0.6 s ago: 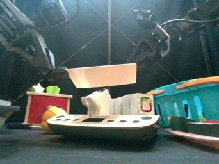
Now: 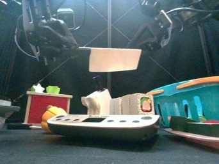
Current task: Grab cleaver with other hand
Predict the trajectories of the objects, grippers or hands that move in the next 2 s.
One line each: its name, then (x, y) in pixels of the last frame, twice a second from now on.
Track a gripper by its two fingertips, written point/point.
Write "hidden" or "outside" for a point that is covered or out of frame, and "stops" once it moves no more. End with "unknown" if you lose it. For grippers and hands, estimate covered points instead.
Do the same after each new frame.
toy cleaver with black handle: (107, 59) (109, 46) (110, 48) (110, 50) (111, 51)
left gripper: (79, 48)/(75, 54) (86, 32)/(81, 39) (86, 34)/(83, 42) (86, 37)/(84, 45) (87, 39)/(85, 48)
right gripper: (127, 49)/(131, 54) (133, 32)/(129, 37) (129, 38)/(127, 41) (126, 45)/(126, 45) (123, 52)/(125, 49)

